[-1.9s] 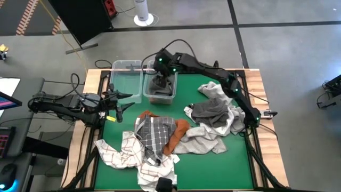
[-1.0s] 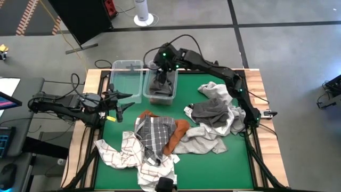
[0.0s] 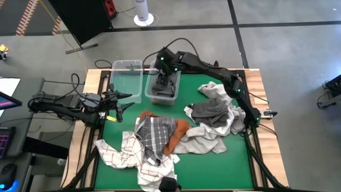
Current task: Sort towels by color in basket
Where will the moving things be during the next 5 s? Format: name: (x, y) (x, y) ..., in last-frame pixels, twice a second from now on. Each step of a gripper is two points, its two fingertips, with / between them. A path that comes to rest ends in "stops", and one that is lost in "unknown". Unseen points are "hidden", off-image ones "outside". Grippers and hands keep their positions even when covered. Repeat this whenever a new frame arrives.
white plaid towel: (133, 156) (133, 156) (133, 156) (133, 156) (133, 156) (133, 156) (133, 156) (133, 156) (134, 156) (135, 154) (124, 126)
robot's left gripper: (133, 96)/(135, 102) (133, 96)/(135, 102) (133, 96)/(135, 102) (134, 100)/(135, 107) (141, 111)/(141, 118) (150, 132)/(147, 139) (136, 149)/(133, 156) (135, 150)/(132, 157) (138, 148)/(136, 154) (137, 144)/(137, 145) (126, 97)/(126, 97)
robot's right gripper: (158, 76)/(161, 68) (161, 88)/(164, 80) (161, 83)/(164, 75) (169, 78)/(173, 70) (178, 91)/(182, 81) (184, 109)/(189, 100) (182, 106)/(188, 98) stops

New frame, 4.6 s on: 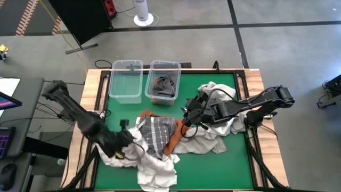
white plaid towel: (135, 153) (122, 119) (108, 85) (95, 70) (94, 67) (108, 71) (125, 70) (109, 55) (110, 40) (125, 33) (117, 41)
robot's left gripper: (137, 139)/(137, 139) (121, 89)/(121, 89) (85, 58)/(85, 58) (55, 37)/(56, 38) (68, 32)/(68, 32) (88, 38)/(88, 38) (109, 27)/(109, 27) outside outside outside outside
robot's right gripper: (181, 108)/(187, 99) (180, 108)/(186, 99) (179, 108)/(185, 99) (178, 107)/(184, 98) (176, 103)/(182, 94) (175, 103)/(181, 94) (174, 103)/(180, 93) (174, 105)/(179, 96) (173, 106)/(179, 97) (174, 107)/(179, 97) (174, 109)/(179, 99)

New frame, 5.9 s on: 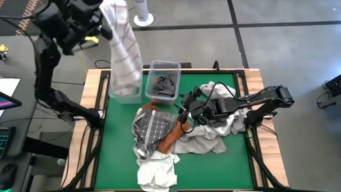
white plaid towel: (124, 48) (125, 49) (128, 59) (129, 69) (130, 77) (127, 82) (127, 73) (126, 75) (127, 80) (128, 83) (128, 85)
robot's left gripper: (105, 3)/(105, 3) (107, 8)/(107, 9) (111, 27)/(112, 27) (114, 42)/(114, 42) (117, 58)/(117, 58) (111, 60)/(111, 60) (108, 36)/(108, 37) (102, 40)/(102, 40) (126, 67)/(126, 67) (128, 78)/(128, 78) (123, 83)/(123, 84)
robot's right gripper: (174, 104)/(179, 95) (174, 110)/(179, 101) (175, 114)/(180, 104) (175, 107)/(180, 97) (171, 104)/(175, 94) (172, 104)/(176, 94) (171, 106)/(175, 96) (171, 108)/(175, 98) (171, 106)/(175, 96) (171, 108)/(175, 97) (171, 111)/(175, 101)

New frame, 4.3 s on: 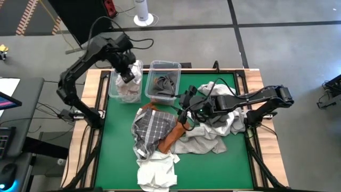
robot's left gripper: (129, 77)/(129, 77) (124, 80)/(124, 80) (126, 84)/(126, 84) (129, 85)/(129, 85) (129, 91)/(129, 91) (132, 91)/(132, 91) (128, 89)/(129, 93) (124, 81)/(126, 86) (127, 65)/(130, 72) (129, 69)/(131, 76) (138, 83)/(138, 90)
robot's right gripper: (171, 106)/(175, 96) (171, 110)/(175, 99) (171, 111)/(175, 101) (171, 111)/(175, 100) (171, 109)/(175, 99) (171, 109)/(175, 99) (171, 109)/(175, 99) (172, 110)/(175, 99) (176, 109)/(178, 99) (180, 112)/(178, 101) (179, 110)/(178, 99)

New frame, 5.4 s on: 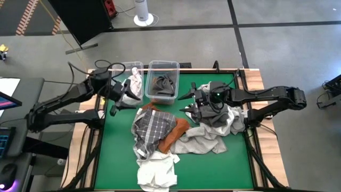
grey checked towel: (152, 130) (152, 130) (152, 130) (152, 130) (152, 130) (152, 130) (152, 130) (152, 130) (151, 129) (153, 113) (161, 89)
robot's left gripper: (140, 101)/(136, 109) (139, 112)/(134, 119) (148, 123)/(145, 130) (147, 146)/(142, 152) (150, 145)/(147, 152) (148, 128)/(145, 135) (143, 121)/(143, 129) (132, 107)/(134, 115) (129, 96)/(132, 104) (138, 103)/(140, 111) (142, 103)/(143, 111)
robot's right gripper: (179, 110)/(178, 99) (179, 111)/(178, 100) (179, 100)/(181, 91) (183, 98)/(187, 88) (184, 98)/(187, 89) (184, 98)/(187, 89) (175, 118)/(175, 108) (156, 139)/(155, 129) (154, 137)/(154, 131) (155, 116)/(155, 115) (165, 66)/(166, 66)

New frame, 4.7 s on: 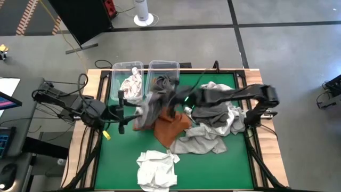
grey checked towel: (154, 106) (166, 78) (174, 52) (166, 48) (168, 71) (168, 80) (166, 83) stops
robot's left gripper: (141, 107)/(141, 115) (140, 101)/(141, 109) (132, 97)/(133, 105) (131, 97)/(133, 105) (127, 94)/(129, 101) (127, 93)/(129, 101) (126, 92)/(129, 99) (126, 92)/(129, 99) (126, 92)/(128, 100) (127, 95)/(129, 102) (127, 96)/(129, 103)
robot's right gripper: (158, 96)/(158, 95) (173, 43)/(174, 43) outside outside (162, 52)/(162, 52) (164, 74)/(164, 74) (159, 83)/(159, 83) (157, 85)/(159, 80) (182, 85)/(185, 75) (187, 86)/(189, 77) (181, 83)/(181, 80)

